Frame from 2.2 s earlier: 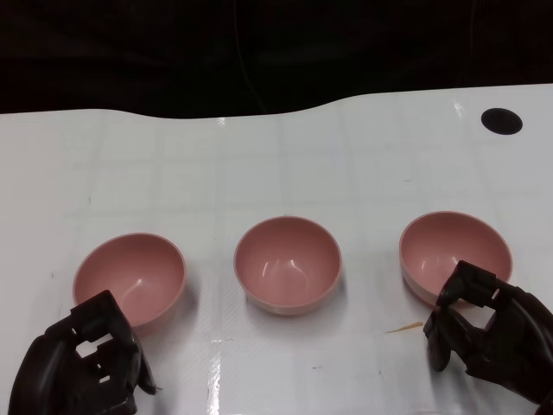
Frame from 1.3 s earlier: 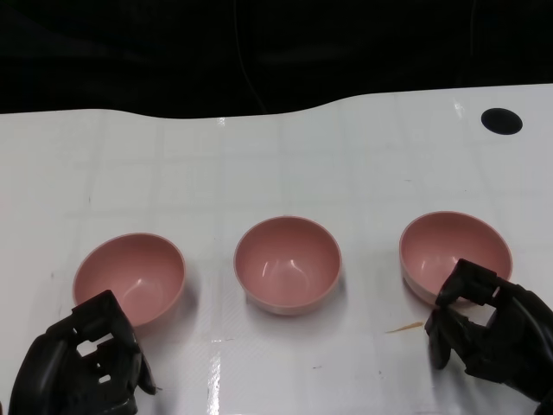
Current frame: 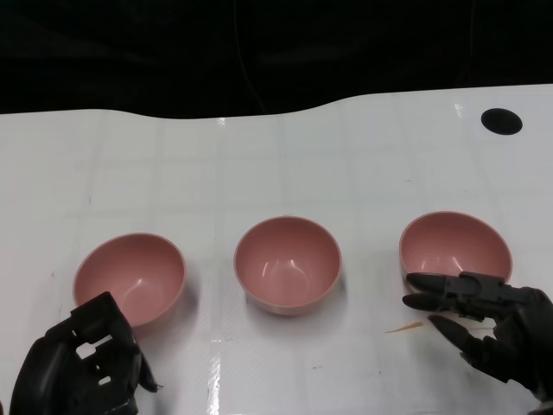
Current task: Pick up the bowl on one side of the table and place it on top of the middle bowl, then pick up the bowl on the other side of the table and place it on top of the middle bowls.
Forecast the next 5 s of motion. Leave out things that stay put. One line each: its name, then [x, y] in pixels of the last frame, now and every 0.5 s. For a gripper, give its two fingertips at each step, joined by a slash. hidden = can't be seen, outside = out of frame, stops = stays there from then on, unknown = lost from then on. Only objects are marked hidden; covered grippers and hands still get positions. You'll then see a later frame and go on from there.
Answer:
pink bowl: [455, 259] [455, 259] [455, 259] [455, 259] [456, 258] [458, 255] [455, 249] [440, 251] [419, 239] [402, 206] [377, 191]
right gripper: [429, 316]/[406, 278] [433, 295]/[414, 222] [431, 314]/[418, 213] [428, 337]/[410, 236] [429, 337]/[412, 247] [430, 324]/[417, 251] [427, 305]/[418, 257] [418, 303]/[413, 270] [405, 296]/[403, 268] [394, 267]/[391, 239] [375, 256]/[370, 230]

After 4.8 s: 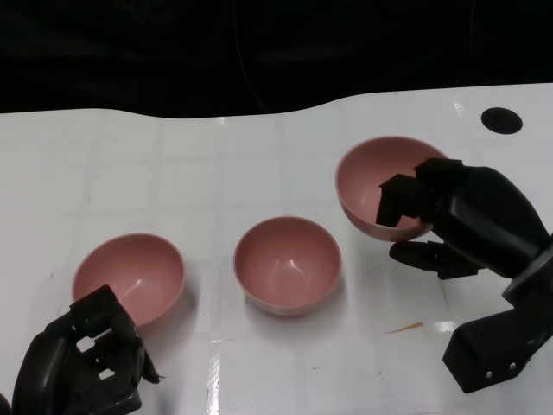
pink bowl: [394, 188] [351, 195] [326, 211] [315, 233] [311, 254] [312, 259] [310, 256] [307, 253] [306, 257] [308, 262] [302, 257]
left gripper: [143, 342]/[158, 382] [151, 342]/[165, 382] [155, 341]/[169, 381] [158, 340]/[172, 379] [164, 341]/[178, 380] [166, 341]/[180, 379] stops
right gripper: [390, 252]/[385, 225] [354, 261]/[348, 238] [335, 278]/[327, 256] [326, 299]/[318, 278] [324, 318]/[316, 296] [325, 323]/[317, 301] [325, 318]/[315, 298] [321, 316]/[312, 296] [321, 319]/[311, 299] [323, 323]/[312, 304] [320, 318]/[308, 300]

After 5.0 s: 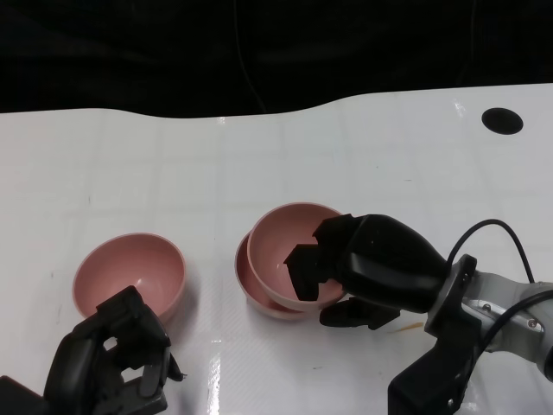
pink bowl: [302, 257] [298, 247] [296, 252] [295, 257] [294, 259] [286, 258] stops
left gripper: [168, 344]/[182, 380] [168, 345]/[181, 380] [168, 344]/[182, 379] [170, 343]/[184, 378] [172, 342]/[186, 377] [172, 342]/[186, 377] [171, 342]/[184, 376] [169, 341]/[182, 375] [162, 340]/[176, 373] [137, 335]/[151, 364] [131, 327]/[136, 309]
right gripper: [320, 318]/[308, 300] [313, 310]/[301, 291] [311, 313]/[298, 295] [309, 318]/[296, 299] [308, 319]/[295, 300] [307, 317]/[273, 282] [317, 324]/[265, 252] [364, 306]/[326, 210] [410, 300]/[390, 237] [436, 308]/[420, 287] [446, 312]/[430, 309]

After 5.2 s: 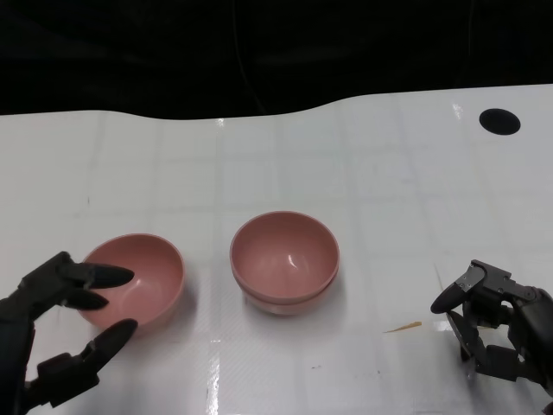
pink bowl: [130, 284] [130, 284] [130, 284] [130, 284] [130, 284] [128, 284] [127, 275] [118, 267] [110, 259] [112, 261] [122, 246]
left gripper: [135, 323]/[133, 275] [138, 334]/[139, 268] [142, 345]/[145, 261] [142, 351]/[146, 270] [141, 355]/[146, 284] [153, 333]/[161, 266] [154, 324]/[165, 265] [140, 329]/[153, 276] [134, 320]/[136, 276] [145, 309]/[134, 282] [152, 297]/[144, 271]
right gripper: [447, 312]/[431, 310] [441, 307]/[428, 303] [435, 303]/[424, 297] [432, 305]/[421, 299] [429, 309]/[419, 303] [422, 315]/[413, 309] [420, 315]/[411, 309] [418, 314]/[408, 309] [416, 316]/[407, 310] [415, 319]/[407, 313] [417, 321]/[409, 315]

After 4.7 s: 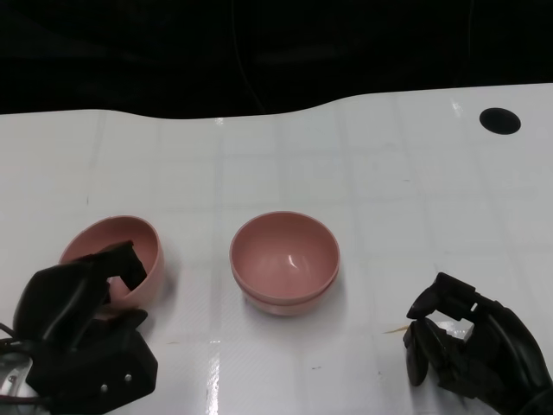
pink bowl: [111, 265] [129, 232] [155, 198] [203, 166] [253, 156] [282, 167] [305, 178] [302, 190] [295, 197] [289, 208] [286, 222]
left gripper: [147, 314]/[136, 289] [156, 286]/[150, 259] [173, 258]/[174, 229] [213, 233]/[221, 204] [256, 225]/[267, 195] [280, 233]/[293, 204] [300, 242]/[314, 214] [298, 253]/[311, 225] [292, 260]/[304, 232] [287, 269]/[298, 241] [283, 282]/[296, 254]
right gripper: [416, 322]/[408, 316] [418, 320]/[411, 314] [420, 321]/[412, 315] [416, 323]/[408, 317] [411, 323]/[402, 317] stops

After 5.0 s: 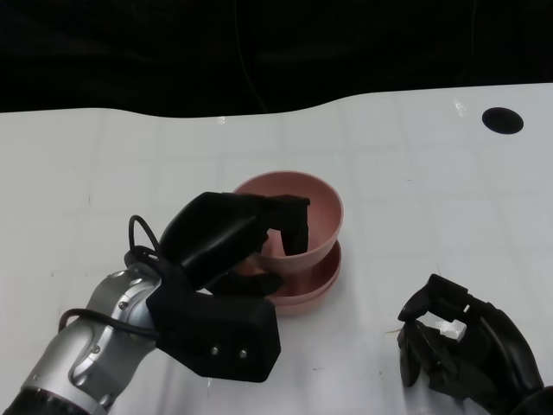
pink bowl: [286, 222] [288, 232] [277, 243] [278, 239] [283, 243] [289, 252] [289, 252] [289, 252] [287, 246] stops
left gripper: [283, 282]/[296, 254] [283, 290]/[296, 264] [278, 302]/[292, 280] [279, 299]/[293, 276] [287, 298]/[302, 256] [300, 298]/[317, 225] [302, 296]/[318, 217] [298, 309]/[314, 228] [291, 330]/[308, 243] [287, 311]/[299, 220] [282, 291]/[290, 198]

